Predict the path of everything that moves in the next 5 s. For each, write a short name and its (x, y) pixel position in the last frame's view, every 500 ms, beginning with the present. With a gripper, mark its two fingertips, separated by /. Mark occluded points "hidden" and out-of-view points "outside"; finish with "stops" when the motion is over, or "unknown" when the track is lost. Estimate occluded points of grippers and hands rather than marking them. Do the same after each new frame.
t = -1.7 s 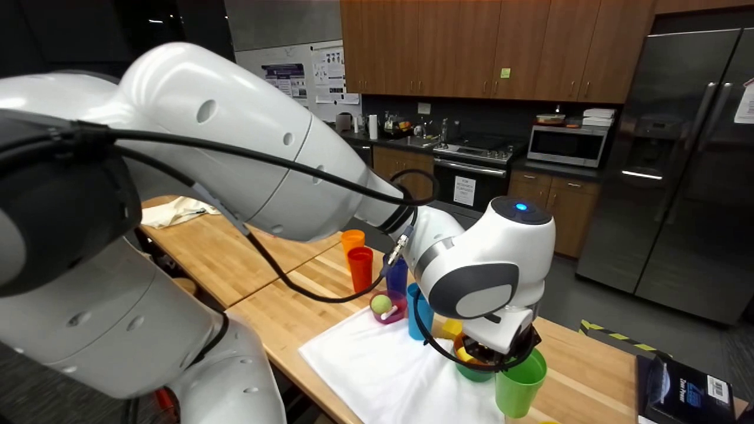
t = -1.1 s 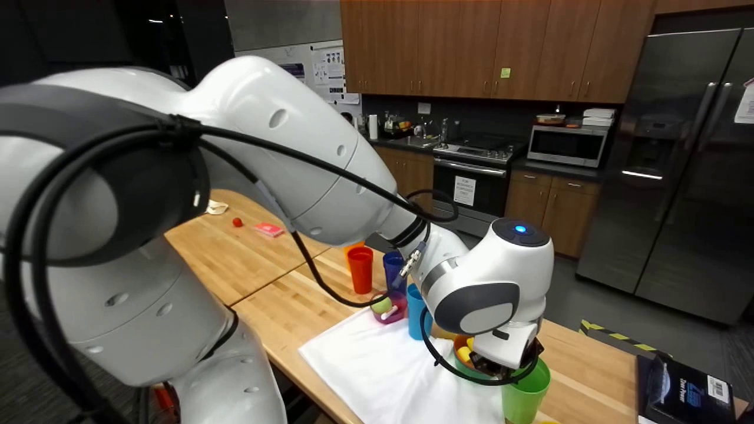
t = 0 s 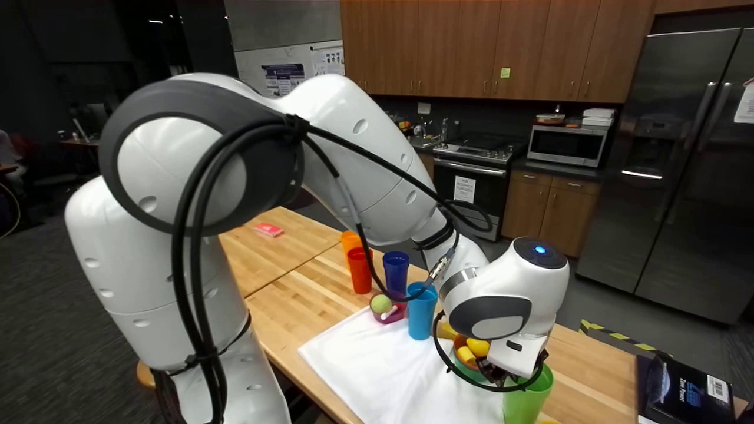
gripper: (499, 386)/(511, 383) (490, 383)/(517, 369) (466, 331)/(492, 306) (433, 303)/(448, 276) (432, 303)/(445, 276) (419, 291)/(416, 266) (412, 280)/(399, 257) (413, 281)/(399, 259) (389, 272)/(367, 257) (366, 250)/(337, 243) (358, 248)/(328, 246)

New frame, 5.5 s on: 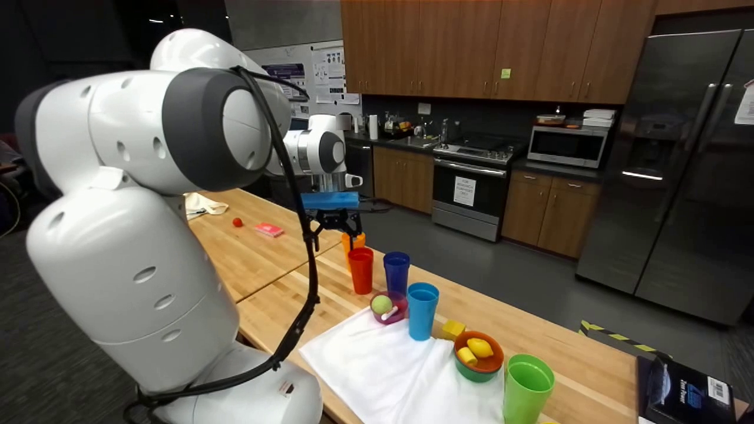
gripper: (351, 251)/(320, 252) (341, 242)/(312, 248) (336, 231)/(314, 242) (329, 234)/(311, 246) (337, 241)/(320, 253) (342, 235)/(327, 248) (345, 232)/(331, 246) (351, 229)/(338, 243) (353, 241)/(339, 254) (349, 252)/(339, 260) (338, 255)/(336, 256)

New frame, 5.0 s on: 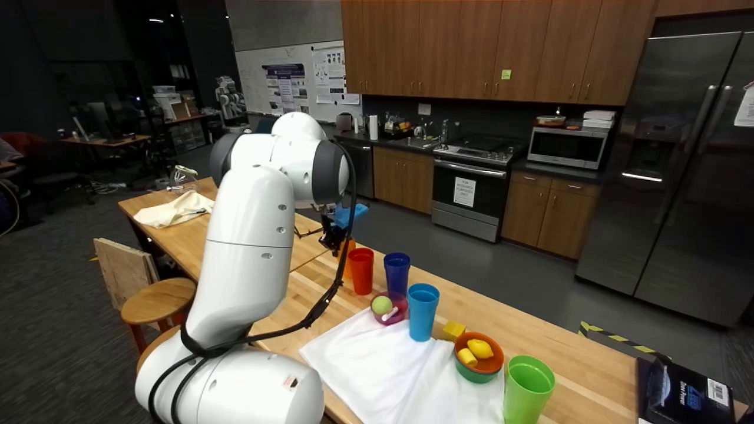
orange plastic cup: (348, 258) (345, 244) (354, 228) (363, 227) (370, 245) (378, 284) (384, 315) (388, 321) (392, 325) (395, 332) (398, 339)
red plastic cup: (360, 270) (362, 270) (364, 277) (350, 296) (311, 296) (278, 284) (261, 267) (258, 247) (264, 232) stops
gripper: (338, 255)/(336, 256) (335, 239)/(334, 239) (342, 223)/(341, 224) (347, 221)/(345, 221) (351, 234)/(349, 234) (357, 273)/(356, 273) (367, 305)/(365, 305) (371, 310)/(369, 310) (375, 315)/(374, 315) (379, 322)/(378, 323) (380, 326)/(379, 327)

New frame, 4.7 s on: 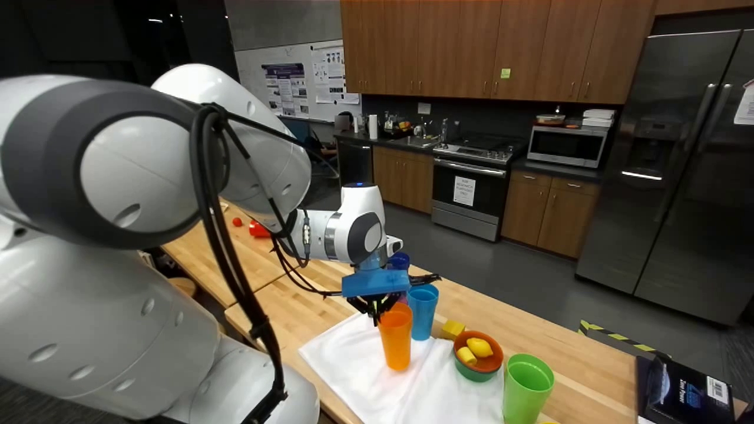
red plastic cup: (266, 228) (263, 235) (260, 245) (257, 252) (258, 258) (263, 266) (269, 276) (273, 280) (272, 279) (270, 277) hidden
gripper: (379, 325)/(378, 325) (384, 328)/(382, 328) (388, 328)/(378, 330) (387, 310)/(361, 315) (360, 262)/(330, 275) (342, 236)/(321, 252) (321, 239)/(305, 251) (307, 254)/(292, 264) (293, 272)/(280, 280) (281, 265)/(269, 275) (281, 260)/(268, 271)

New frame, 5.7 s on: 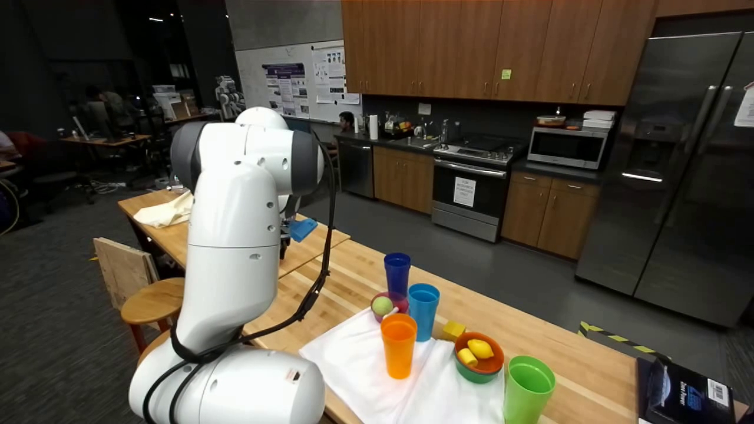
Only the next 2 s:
gripper: (281, 260)/(268, 271) (278, 266)/(272, 279) (271, 264)/(274, 279) (268, 259)/(274, 275) (261, 268)/(269, 283)

